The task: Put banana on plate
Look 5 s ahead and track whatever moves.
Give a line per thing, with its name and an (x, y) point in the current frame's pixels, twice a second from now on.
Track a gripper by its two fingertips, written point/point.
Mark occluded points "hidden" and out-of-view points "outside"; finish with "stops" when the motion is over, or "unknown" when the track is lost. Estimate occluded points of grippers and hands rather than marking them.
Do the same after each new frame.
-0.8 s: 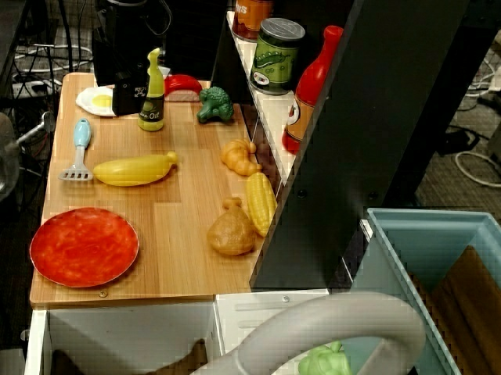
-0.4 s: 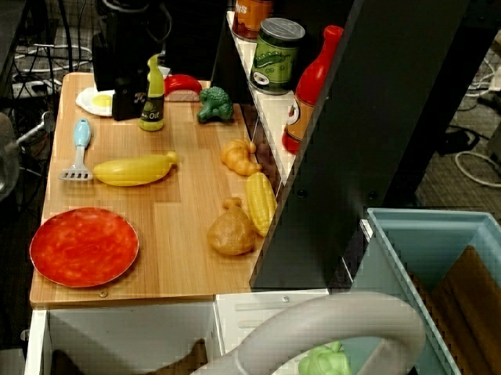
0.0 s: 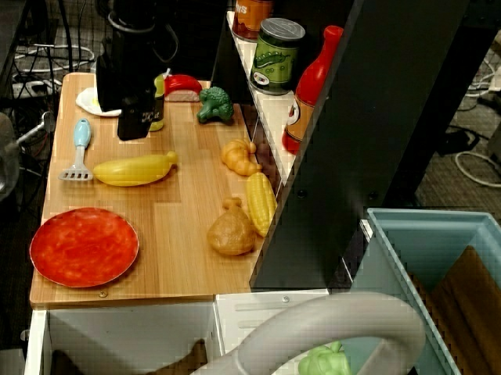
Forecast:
yellow banana: (135, 170) (135, 170) (135, 170) (135, 170) (134, 168) (131, 164) (130, 156) (124, 144) (91, 146) (52, 181) (48, 201)
black robot gripper: (132, 138)/(110, 109) (145, 147)/(125, 120) (150, 154)/(130, 126) (152, 160)/(134, 132) (148, 171)/(130, 142) (146, 184)/(127, 152) (146, 178)/(130, 146) (140, 164)/(128, 134) (103, 170)/(95, 137) (60, 208)/(59, 173) (55, 229)/(56, 192)

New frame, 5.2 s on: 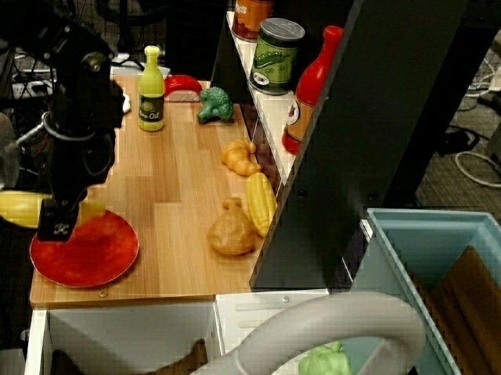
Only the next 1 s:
yellow banana: (47, 209) (51, 239) (49, 237)

